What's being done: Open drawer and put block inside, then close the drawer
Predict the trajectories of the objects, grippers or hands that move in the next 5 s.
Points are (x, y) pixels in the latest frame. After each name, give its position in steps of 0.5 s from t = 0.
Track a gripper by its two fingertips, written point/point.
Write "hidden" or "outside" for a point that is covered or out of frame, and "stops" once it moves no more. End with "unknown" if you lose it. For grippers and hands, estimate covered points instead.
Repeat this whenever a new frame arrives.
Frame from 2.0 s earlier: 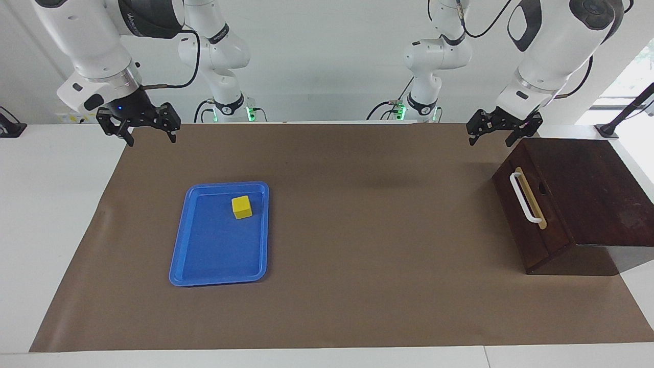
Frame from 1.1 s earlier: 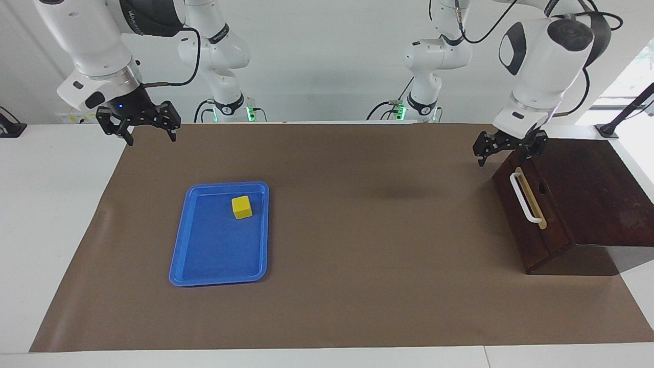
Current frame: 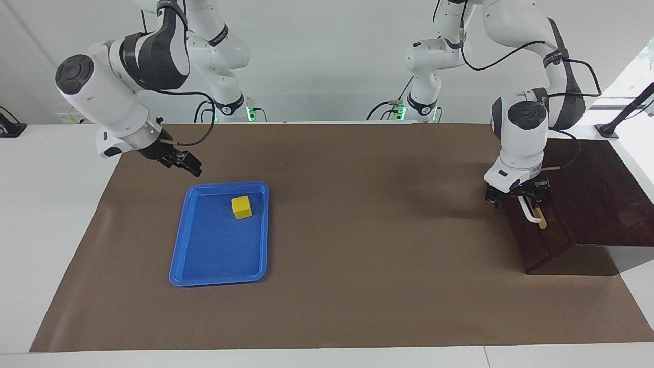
yellow block: (242, 208) (242, 208) (242, 208) (242, 208) (242, 208) (242, 208) (241, 208) (257, 203) (293, 190) (328, 181) (347, 178)
wooden drawer with white handle: (560, 200) (541, 200) (517, 200) stops
robot's left gripper: (498, 206)/(533, 205) (470, 211)/(503, 208) (434, 206)/(465, 203) (436, 193)/(467, 187) (424, 171)/(445, 152) (408, 167)/(406, 141) (404, 181)/(396, 155) (403, 183)/(395, 157) (403, 183)/(394, 157) (389, 190)/(379, 165) (365, 186)/(354, 163)
robot's right gripper: (172, 166)/(198, 174) (203, 180)/(217, 198) (218, 190)/(226, 212) (228, 199)/(233, 223) (232, 197)/(238, 220) (234, 196)/(239, 218) (237, 201)/(241, 214) (238, 201)/(242, 215) (276, 184)/(281, 199) (323, 172)/(328, 187) (339, 169)/(344, 184)

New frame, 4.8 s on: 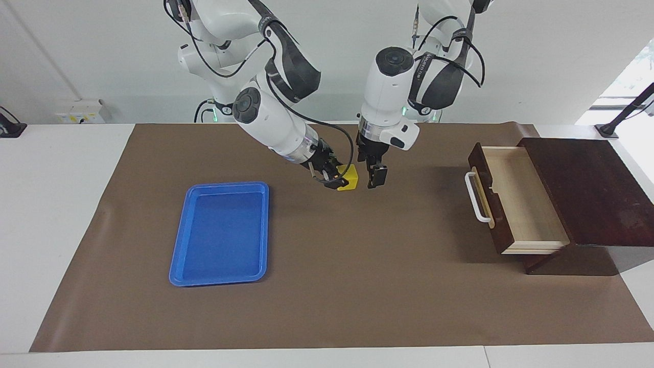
yellow block: (347, 178) (346, 179) (345, 180) (351, 178) (400, 172) (464, 165) (510, 168) (506, 174) (505, 179) (505, 179) hidden
wooden drawer with white handle: (516, 200) (516, 200) (516, 200) (516, 200) (516, 200) (516, 200) (516, 200) (516, 200) (516, 200) (516, 200) (532, 200)
robot's left gripper: (372, 187)/(362, 163) (362, 190)/(351, 167) (356, 188)/(347, 167) (354, 187)/(348, 174) (368, 186)/(363, 172) (484, 174)/(477, 158) (529, 181)/(522, 167) (514, 184)/(509, 170) (526, 188)/(515, 164) (465, 198)/(461, 173) (505, 203)/(496, 178)
robot's right gripper: (340, 169)/(345, 183) (339, 170)/(344, 185) (339, 169)/(344, 184) (339, 168)/(343, 184) (333, 163)/(339, 190) (332, 162)/(338, 189) (323, 164)/(328, 192) (292, 169)/(296, 198) (234, 166)/(249, 189) (166, 158)/(196, 166) (134, 137)/(171, 137)

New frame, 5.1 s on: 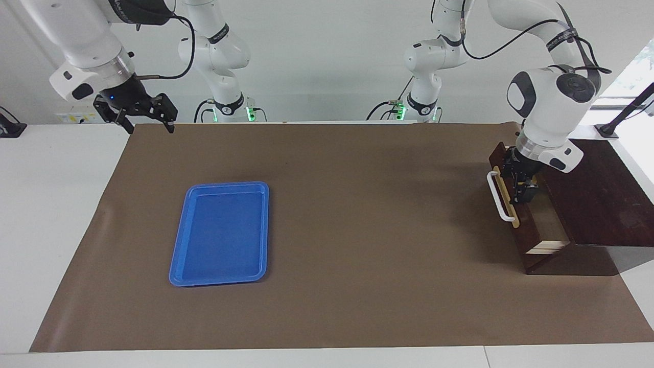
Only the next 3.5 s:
wooden drawer with white handle: (539, 200) (559, 200) stops
robot's left gripper: (516, 202)/(507, 177) (537, 198)/(529, 174) (524, 172)/(530, 148) (484, 140)/(513, 131) (475, 154)/(506, 149) (481, 141)/(513, 138) stops

